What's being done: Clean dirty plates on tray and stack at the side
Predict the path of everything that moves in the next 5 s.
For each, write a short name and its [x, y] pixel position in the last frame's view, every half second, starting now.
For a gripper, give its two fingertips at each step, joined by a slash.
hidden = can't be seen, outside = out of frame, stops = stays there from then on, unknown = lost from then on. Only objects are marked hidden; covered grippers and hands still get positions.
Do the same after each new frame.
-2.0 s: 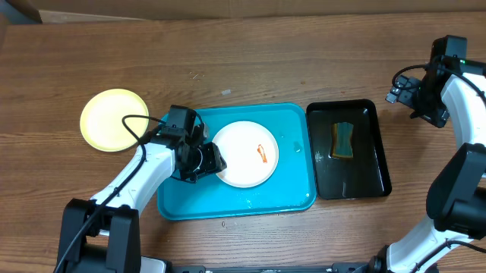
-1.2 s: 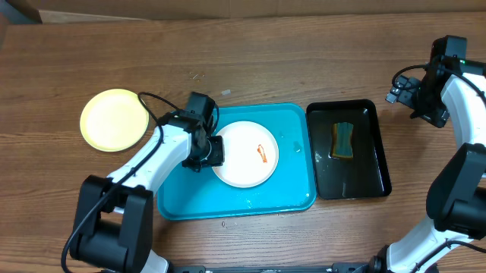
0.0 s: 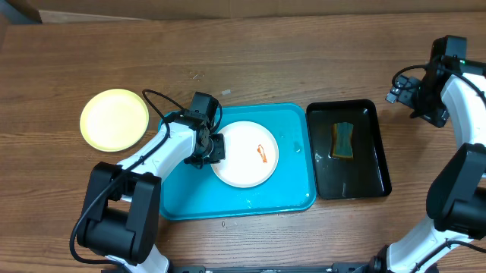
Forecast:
green and yellow sponge: [342, 140] [342, 140] [342, 140] [342, 141] [342, 145] [344, 149] stops
robot's right gripper: [399, 103]/[434, 119] [386, 98]/[408, 109] [342, 121]/[366, 127] [342, 146]/[365, 150] [351, 158]/[352, 158] [340, 145]/[361, 149] [343, 149]/[359, 152] [345, 135]/[367, 139] [351, 136]/[360, 137] [342, 139]/[364, 143] [341, 148]/[357, 151]

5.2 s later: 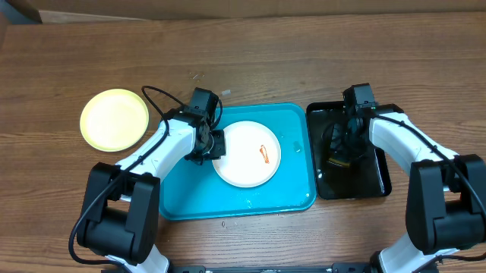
green and yellow sponge: [342, 152] [342, 152] [347, 148] [352, 145] [360, 145] [363, 143] [362, 143] [357, 139] [317, 124] [278, 142] [276, 147]
robot's right gripper: [341, 148]/[357, 152] [342, 149]/[356, 152] [349, 147]/[350, 147] [361, 141]/[361, 141] [367, 140]/[367, 140] [369, 138]/[369, 138] [366, 138]/[366, 138] [360, 133]/[360, 133] [316, 115]/[316, 115] [287, 135]/[287, 135] [287, 144]/[287, 144]

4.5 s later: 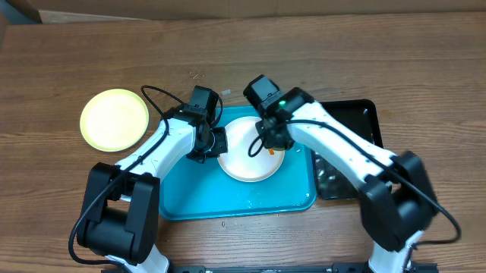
green and yellow sponge: [278, 142] [276, 147] [275, 149] [273, 150] [259, 154] [291, 134] [334, 130] [345, 138] stops
robot's right gripper: [287, 135]/[287, 135] [287, 144]/[287, 144] [282, 142]/[286, 141] [284, 144]/[284, 144] [269, 158]/[269, 158] [281, 122]/[281, 122] [350, 126]/[350, 126] [348, 141]/[361, 141] [346, 137]/[364, 137] [345, 138]/[363, 139] [349, 147]/[355, 147]

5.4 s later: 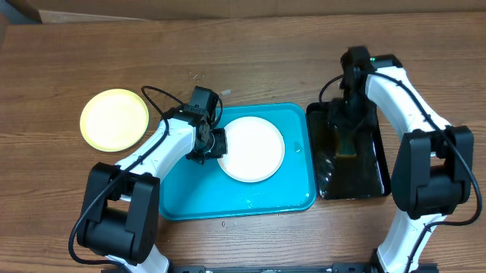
white plate: [251, 149] [251, 149] [251, 149] [245, 146] [251, 101] [312, 112] [332, 122] [342, 133] [279, 108] [157, 83] [100, 105]
robot's left gripper: [212, 153]/[218, 152] [211, 151]/[220, 149] [214, 154]/[218, 153] [211, 144]/[211, 144] [215, 96]/[216, 96] [281, 99]/[281, 99] [326, 109]/[327, 109] [326, 114]/[326, 114] [249, 91]/[249, 92] [102, 95]/[102, 95] [68, 125]/[68, 125]
robot's right gripper: [340, 128]/[364, 130] [370, 114]/[396, 123] [405, 112]/[437, 132] [407, 107]/[438, 126] stops

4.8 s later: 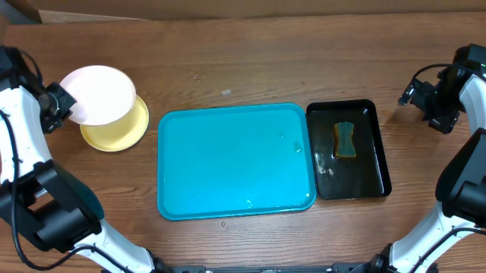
white plate: [97, 95] [105, 116] [114, 120] stops
robot's left gripper: [67, 115]/[67, 115] [70, 131]/[82, 120] [112, 116]/[130, 98] [146, 109]/[169, 93] [131, 116]/[161, 104] [127, 117]/[158, 106] stops
robot's right gripper: [407, 107]/[438, 126] [407, 107]/[438, 126] [407, 107]/[438, 126] [407, 107]/[438, 126] [407, 107]/[438, 126] [407, 107]/[438, 126] [394, 69]/[434, 84] [368, 77]/[427, 73] [376, 129]/[436, 119] [361, 144]/[408, 137] [355, 150]/[395, 149]

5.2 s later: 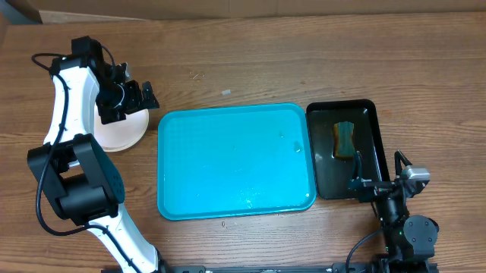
robot's left gripper: [126, 117]/[157, 106] [126, 117]/[157, 106] [126, 117]/[157, 106] [129, 116]/[160, 105] [128, 83]/[170, 80] [104, 112]/[157, 114] [115, 115]/[168, 124] [115, 135]/[170, 146] [127, 149]/[175, 155] [133, 162]/[173, 160] [131, 162]/[172, 160]

